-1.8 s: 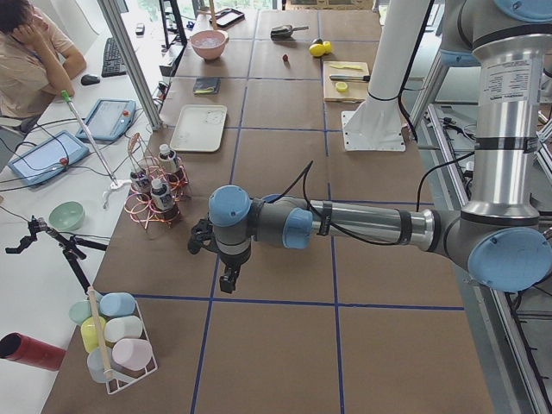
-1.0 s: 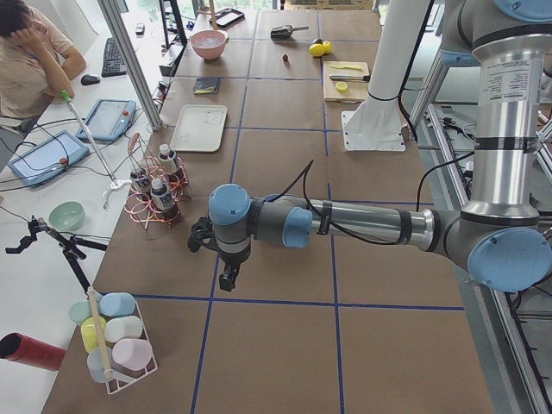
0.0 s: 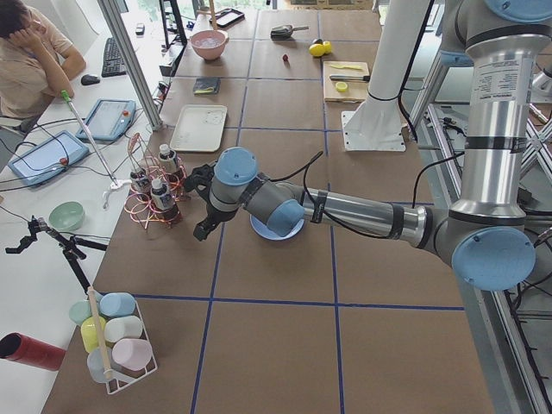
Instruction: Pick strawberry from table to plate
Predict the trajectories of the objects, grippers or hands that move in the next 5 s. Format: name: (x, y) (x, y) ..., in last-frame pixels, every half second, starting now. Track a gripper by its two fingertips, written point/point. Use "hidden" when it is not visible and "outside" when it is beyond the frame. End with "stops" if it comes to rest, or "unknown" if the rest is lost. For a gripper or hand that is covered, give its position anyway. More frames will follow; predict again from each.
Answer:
blue plate: (277, 217) (277, 217) (277, 215) (277, 207) (278, 199) (277, 181) (276, 156) (275, 130) (277, 127) (280, 126) (282, 126)
left gripper: (198, 239)/(200, 235) (219, 238)/(221, 234) (239, 237)/(241, 233) (252, 234)/(254, 229) (266, 230)/(268, 225) (272, 211)/(273, 206) (272, 180)/(272, 175) (271, 148)/(272, 144) (260, 148)/(261, 144) (247, 152)/(248, 148) (230, 170)/(232, 167)

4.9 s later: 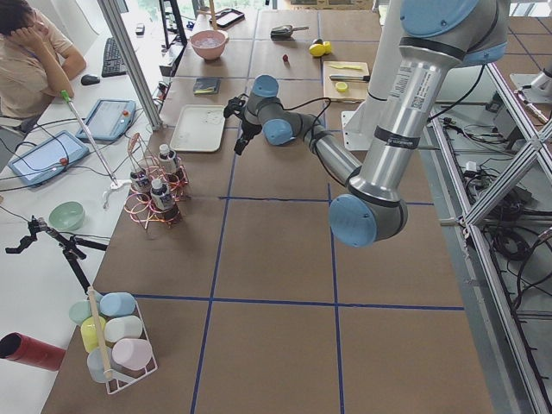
red strawberry: (285, 58) (285, 58) (285, 58) (285, 58) (285, 58) (285, 58) (285, 58) (283, 60) (276, 64) (271, 70) (276, 94)
left gripper: (237, 154)/(239, 151) (205, 225)/(208, 222) (194, 269)/(198, 265) (204, 287)/(208, 283) (213, 305)/(218, 301) stops
right gripper: outside (270, 10)/(272, 9) (272, 19)/(274, 17) (276, 35)/(278, 33) (281, 52)/(282, 49) (283, 57)/(284, 54) (285, 59)/(285, 56) (283, 62)/(283, 59) (276, 66)/(276, 63) (271, 73)/(271, 69) (275, 97)/(276, 94)

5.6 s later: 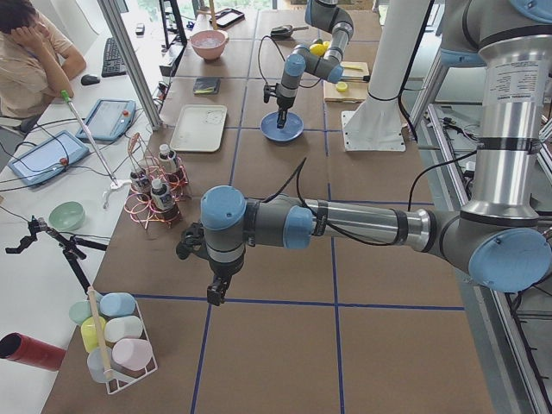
left gripper: (213, 304)/(217, 300) (213, 305)/(217, 301) (214, 306)/(217, 301) (214, 306)/(218, 302) (220, 310)/(224, 306) (226, 315)/(230, 310) (230, 316)/(233, 312) stops
right gripper: (280, 128)/(281, 124) (275, 119)/(276, 115) (270, 110)/(271, 107) (265, 100)/(266, 97) (261, 60)/(262, 57) (257, 19)/(258, 16) outside outside outside outside outside

